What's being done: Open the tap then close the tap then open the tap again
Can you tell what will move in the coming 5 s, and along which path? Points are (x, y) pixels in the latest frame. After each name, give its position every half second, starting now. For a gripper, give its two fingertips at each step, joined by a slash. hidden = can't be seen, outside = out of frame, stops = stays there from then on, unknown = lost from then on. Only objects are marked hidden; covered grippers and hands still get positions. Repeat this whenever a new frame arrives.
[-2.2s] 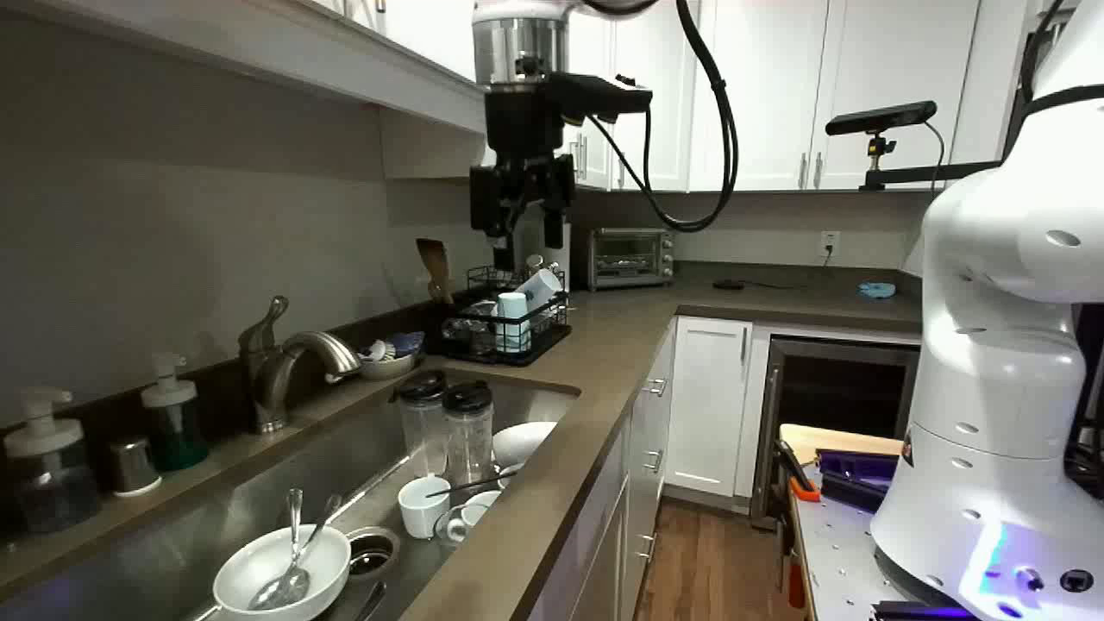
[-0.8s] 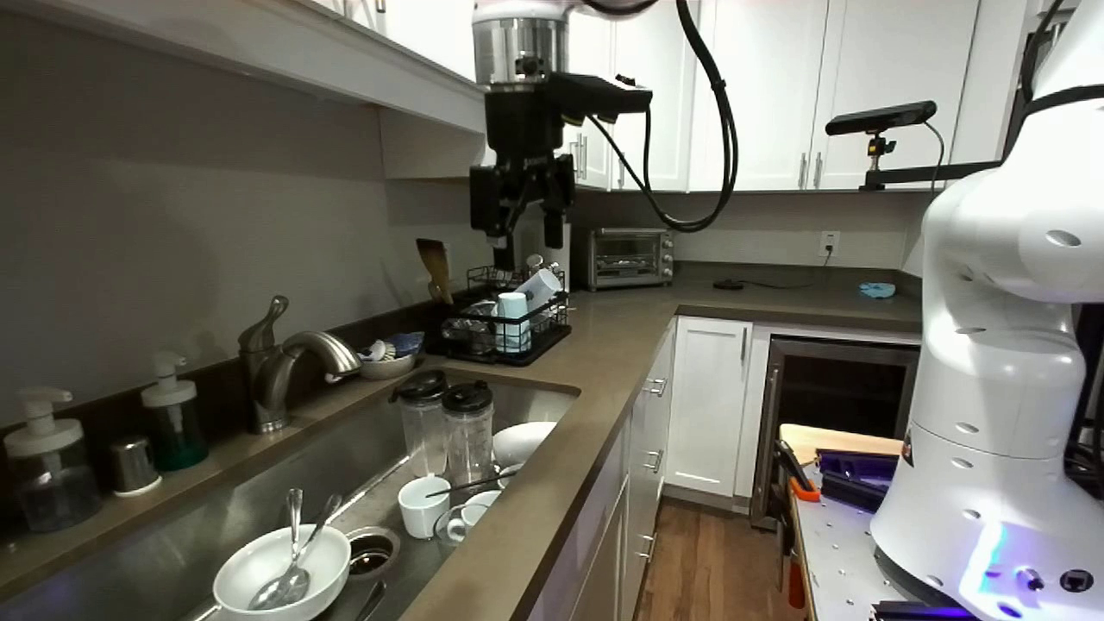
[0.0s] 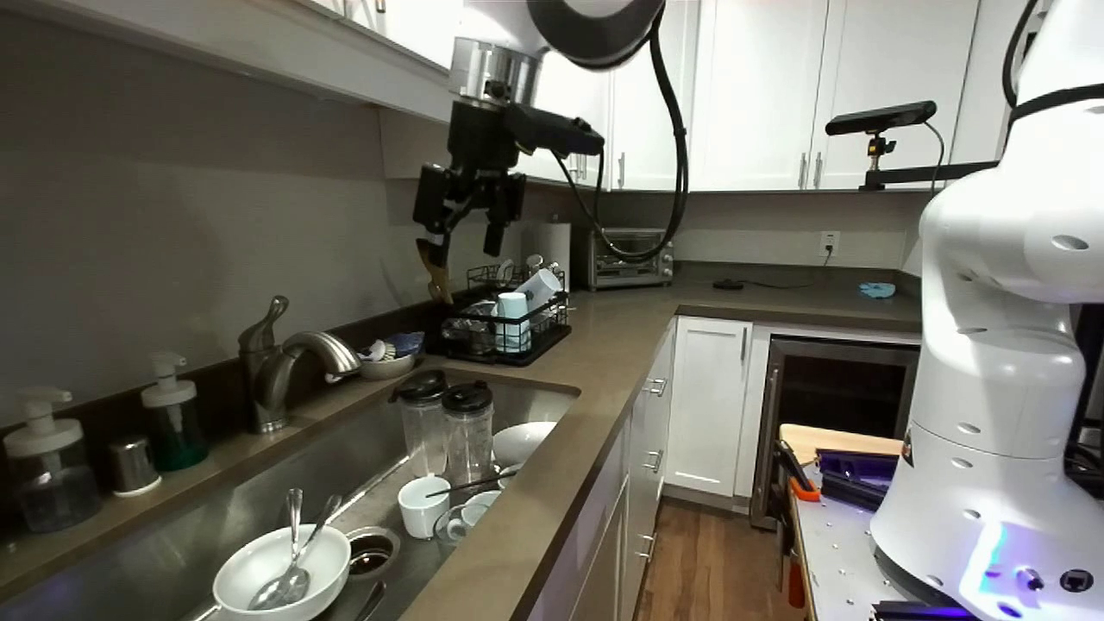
gripper: (489, 255)/(438, 264) (428, 276)/(378, 282) (383, 275)/(340, 279) (352, 270)/(318, 275) (304, 288)/(283, 292) (286, 306)/(273, 309) (281, 319)/(273, 322) (282, 318)/(275, 320) (291, 308)/(291, 308) (292, 309)/(292, 309) (287, 299)/(287, 299)

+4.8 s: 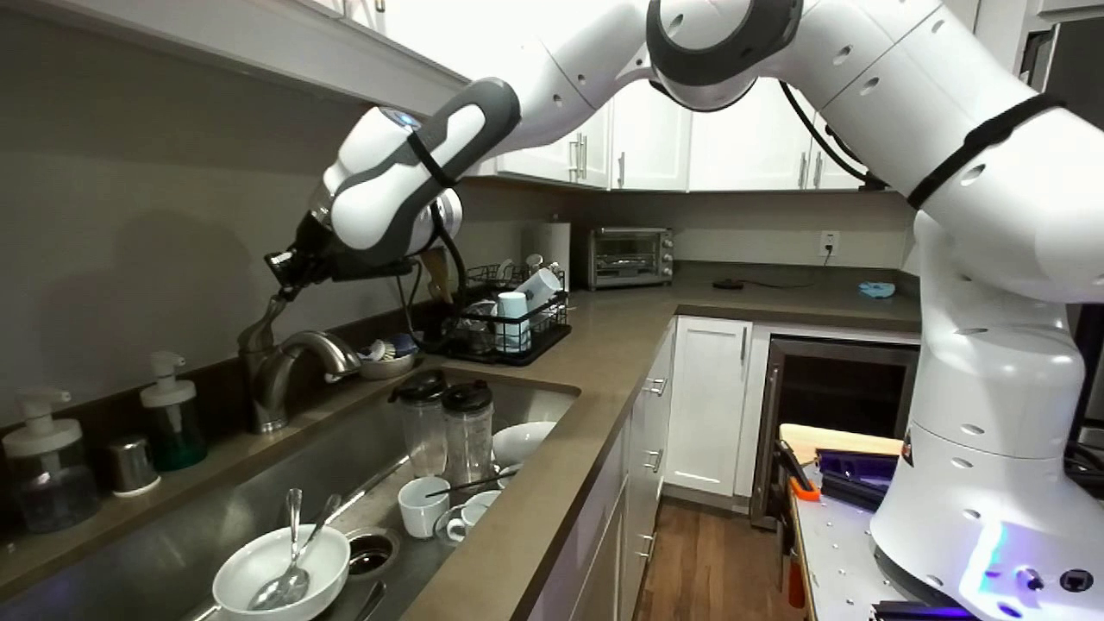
gripper: (286, 298)/(286, 298) (289, 306)/(289, 306) (290, 308)/(289, 308) (292, 316)/(292, 316) (281, 319)/(280, 319) (283, 317)/(283, 317) (279, 313)/(278, 313) (275, 311)/(275, 311) (274, 309)/(274, 309) (266, 304)/(265, 304) (260, 298)/(259, 298)

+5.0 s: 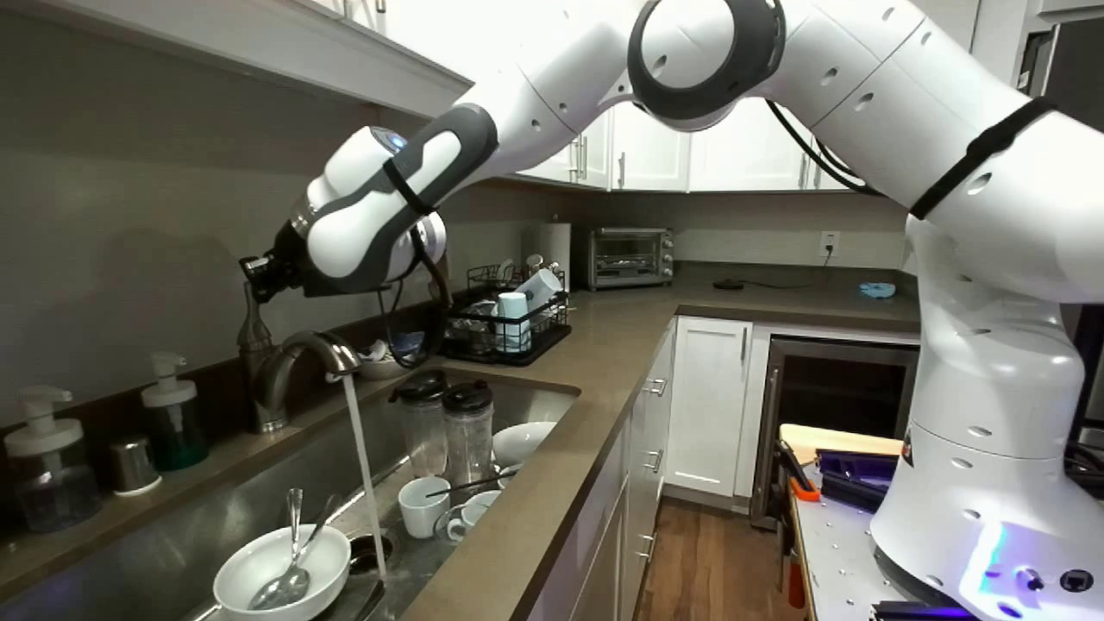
gripper: (260, 298)/(259, 298) (262, 293)/(261, 293) (268, 277)/(268, 277) (282, 266)/(282, 266) (291, 272)/(291, 272) (303, 278)/(303, 278) (309, 284)/(309, 284) (302, 272)/(301, 272) (278, 247)/(277, 246) (251, 243)/(251, 243) (246, 265)/(245, 265)

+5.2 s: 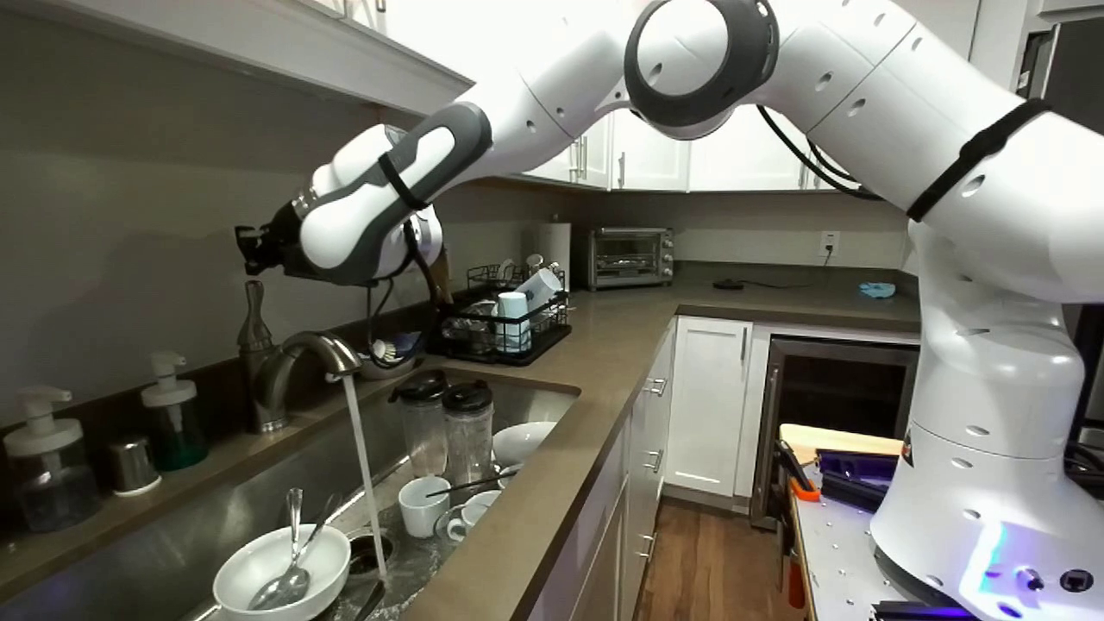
gripper: (251, 271)/(250, 271) (242, 275)/(242, 275) (239, 278)/(239, 278) (246, 277)/(246, 277) (246, 278)/(246, 278) (247, 278)/(246, 278) (247, 278)/(247, 278) (256, 281)/(255, 281) (268, 288)/(267, 288) stops

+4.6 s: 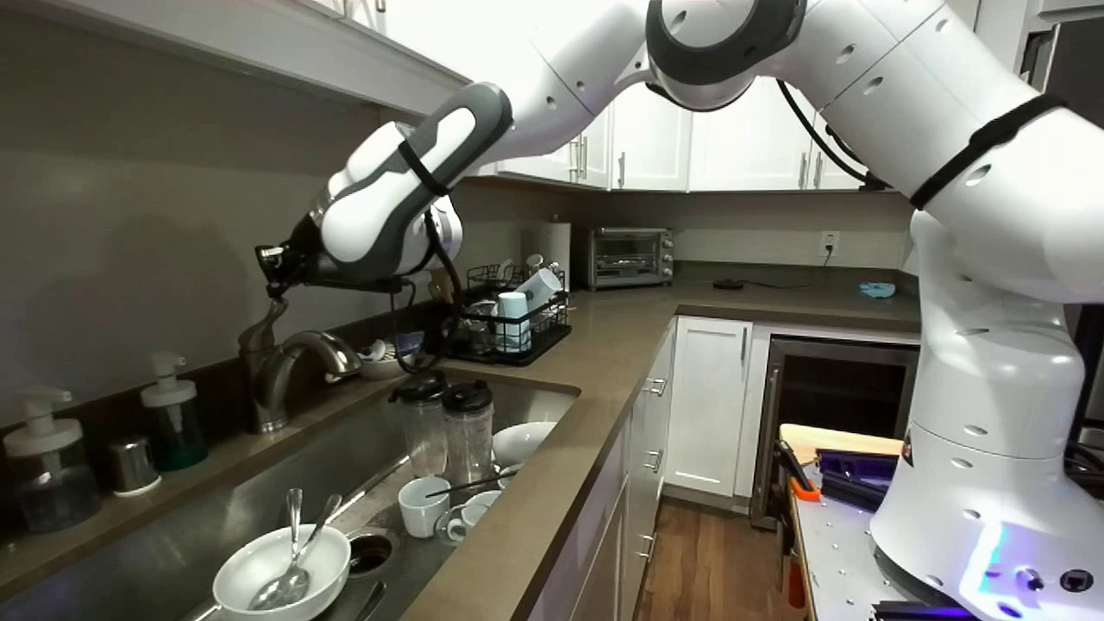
gripper: (272, 293)/(272, 293) (277, 291)/(276, 291) (296, 282)/(295, 282) (292, 279)/(291, 279) (302, 286)/(301, 286) (324, 305)/(324, 305) (322, 312)/(322, 313) (303, 307)/(302, 307) (294, 295)/(294, 295) (293, 304)/(293, 304) (291, 315)/(290, 315)

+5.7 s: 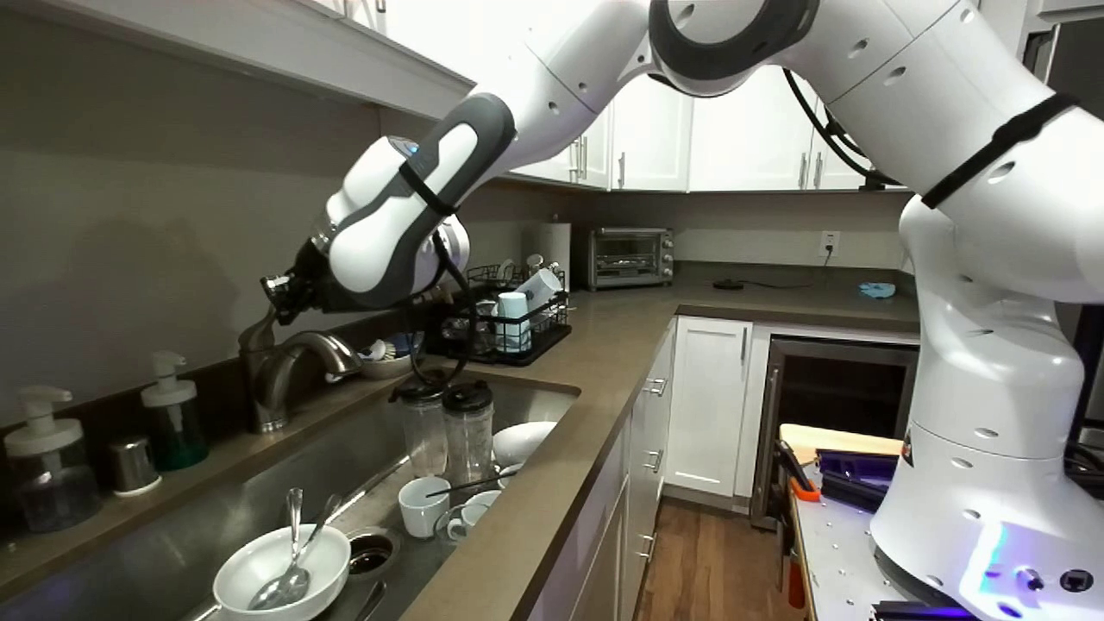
gripper: (283, 320)/(282, 320) (286, 317)/(285, 317) (282, 318)/(282, 318) (279, 316)/(278, 316) (258, 285)/(257, 285) (235, 263)/(235, 263) (236, 281)/(235, 281) (251, 287)/(250, 287) (250, 291)/(250, 291) (252, 305)/(251, 305) (260, 306)/(259, 306)

